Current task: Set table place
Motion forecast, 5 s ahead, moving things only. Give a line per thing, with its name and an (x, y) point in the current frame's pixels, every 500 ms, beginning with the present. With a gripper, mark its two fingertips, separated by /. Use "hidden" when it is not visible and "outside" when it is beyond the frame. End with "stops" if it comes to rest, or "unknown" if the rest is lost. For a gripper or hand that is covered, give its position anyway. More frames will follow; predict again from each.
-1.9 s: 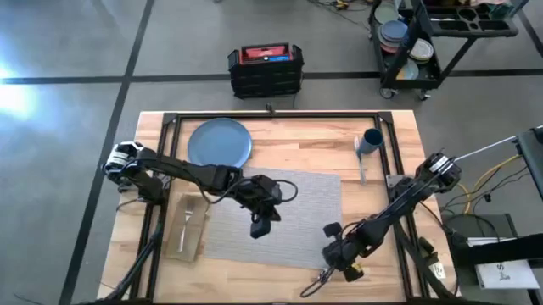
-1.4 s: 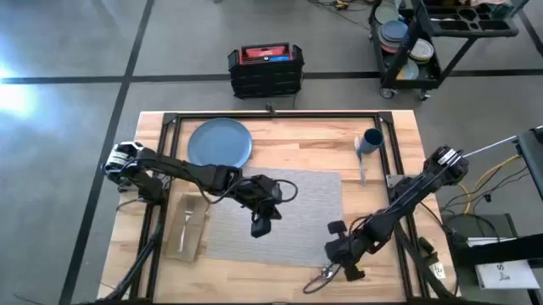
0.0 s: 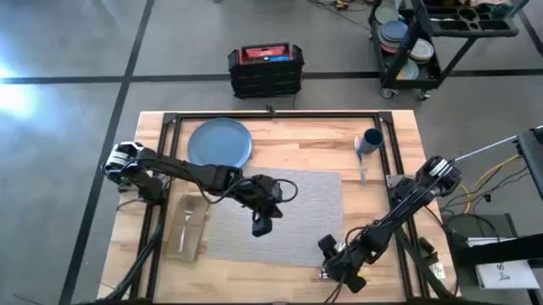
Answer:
metal spoon: (335, 257) (335, 257) (335, 257) (335, 257) (335, 253) (331, 227) (328, 211) (330, 211) (331, 213) (331, 216) (331, 219)
left gripper: (258, 217)/(260, 207) (258, 216)/(260, 206) (259, 216)/(260, 206) (259, 216)/(260, 206) (258, 216)/(260, 206) (249, 198)/(249, 187) (237, 179)/(238, 170) (232, 176)/(233, 169) stops
right gripper: (332, 254)/(342, 262) (331, 254)/(341, 262) (331, 254)/(341, 262) (332, 257)/(338, 261) (332, 253)/(336, 256) (329, 227)/(333, 227) (326, 209)/(330, 208) (326, 208)/(331, 208) (328, 210)/(332, 209) (329, 211)/(333, 211) (328, 213)/(334, 214)

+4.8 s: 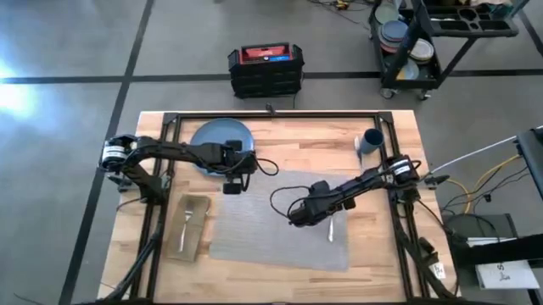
metal table knife: (360, 160) (360, 160) (360, 160) (360, 160) (360, 160) (359, 159) (354, 156) (340, 151) (334, 154) (332, 159) (332, 159)
left gripper: (232, 176)/(233, 171) (233, 177)/(235, 172) (234, 178)/(236, 173) (234, 180)/(236, 175) (235, 180)/(237, 175) (236, 180)/(238, 175) (236, 180)/(238, 175) (237, 180)/(239, 175) (238, 180)/(240, 175) (240, 180)/(242, 175) (253, 186)/(255, 180)
right gripper: (329, 213)/(333, 213) (325, 215)/(334, 215) (323, 210)/(335, 211) (324, 178)/(336, 179) (347, 169)/(359, 169) (354, 166)/(362, 165) (352, 161)/(357, 161) (338, 156)/(342, 157) (330, 159)/(335, 160) stops

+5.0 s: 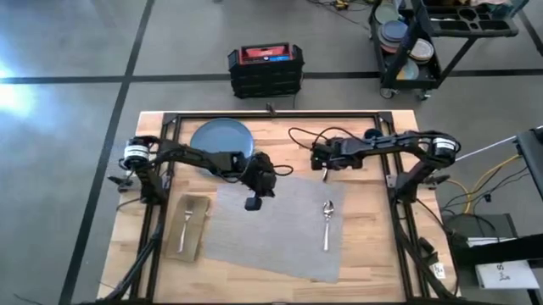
metal spoon: (327, 225) (327, 225) (327, 225) (324, 230) (311, 248) stops
metal table knife: (332, 159) (332, 159) (332, 159) (330, 160) (324, 167) (317, 175) (311, 183) (305, 191) (300, 198) stops
right gripper: (328, 163)/(333, 164) (328, 163)/(333, 164) (328, 163)/(333, 164) (327, 164)/(331, 165) (319, 170)/(324, 172) (313, 177)/(317, 179) (307, 184)/(311, 187) (302, 190)/(306, 193) (299, 196)/(303, 198) (303, 179)/(312, 182) (311, 166)/(320, 170)

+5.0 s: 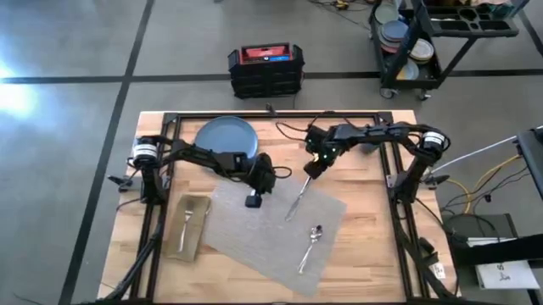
metal table knife: (299, 198) (299, 198) (299, 198) (299, 198) (296, 204) (289, 217) (287, 222) (287, 222) (287, 222) (289, 221) (292, 221)
left gripper: (254, 186)/(255, 182) (254, 186)/(255, 182) (254, 186)/(255, 182) (254, 186)/(255, 182) (254, 186)/(255, 182) (254, 186)/(255, 182) (254, 186)/(255, 182) (251, 185)/(252, 181) (239, 188)/(242, 184) (242, 188)/(245, 184) (245, 190)/(247, 186)
right gripper: (311, 166)/(320, 170) (306, 172)/(316, 176) (306, 173)/(315, 177) (307, 174)/(314, 178) (305, 180)/(310, 183) (300, 190)/(304, 193) (296, 197)/(301, 200) (296, 205)/(302, 209) (307, 216)/(315, 218) (317, 227)/(323, 230) (318, 222)/(323, 225)

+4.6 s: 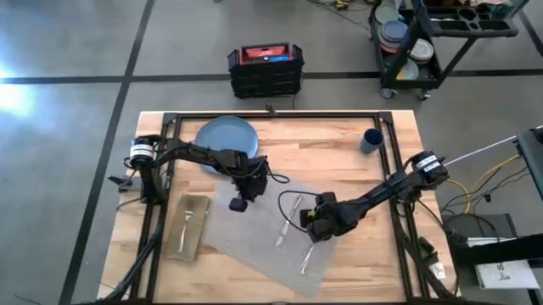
grey woven placemat: (274, 226) (278, 226) (282, 224) (286, 220) (286, 220) (284, 220) (283, 220) (281, 222) stops
metal spoon: (311, 249) (318, 244) (326, 239) (332, 232) (331, 232) (330, 231) (328, 230) stops
metal table knife: (289, 221) (292, 221) (296, 220) (301, 217) (301, 217) stops
round blue plate: (227, 145) (227, 149) (227, 153) (223, 154) stops
left gripper: (243, 188)/(245, 184) (246, 190)/(248, 186) (249, 192)/(251, 188) (251, 190)/(253, 186) (252, 188)/(253, 184) (250, 188)/(252, 184) (250, 188)/(252, 184) (249, 188)/(250, 184) (247, 188)/(249, 184) (252, 185)/(254, 181) (255, 184)/(256, 180)
right gripper: (319, 230)/(324, 232) (318, 221)/(323, 223) (318, 212)/(323, 214) (318, 206)/(324, 207) (312, 199)/(319, 201) (298, 193)/(307, 194) (295, 196)/(302, 196) (294, 197)/(300, 197) (292, 198)/(297, 197) (291, 199)/(296, 198) (290, 202)/(295, 201)

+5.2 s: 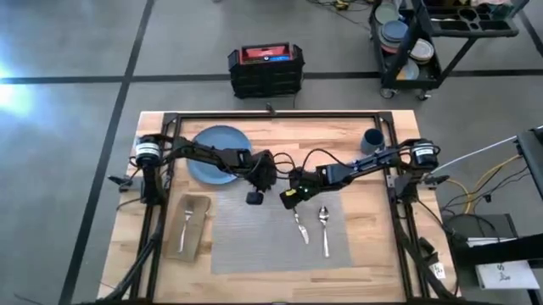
left gripper: (255, 184)/(256, 180) (255, 184)/(256, 180) (255, 184)/(256, 180) (255, 184)/(256, 180) (264, 193)/(268, 187) (271, 204)/(276, 199) (274, 208)/(277, 202) (271, 212)/(273, 207) stops
right gripper: (289, 204)/(294, 202) (289, 203)/(293, 202) (288, 212)/(290, 208) (294, 215)/(298, 209) (307, 220)/(310, 214) (314, 223)/(316, 217) (314, 223)/(316, 217) (315, 220)/(316, 214) (315, 219)/(316, 213) (310, 212)/(309, 207) (306, 207)/(304, 203)

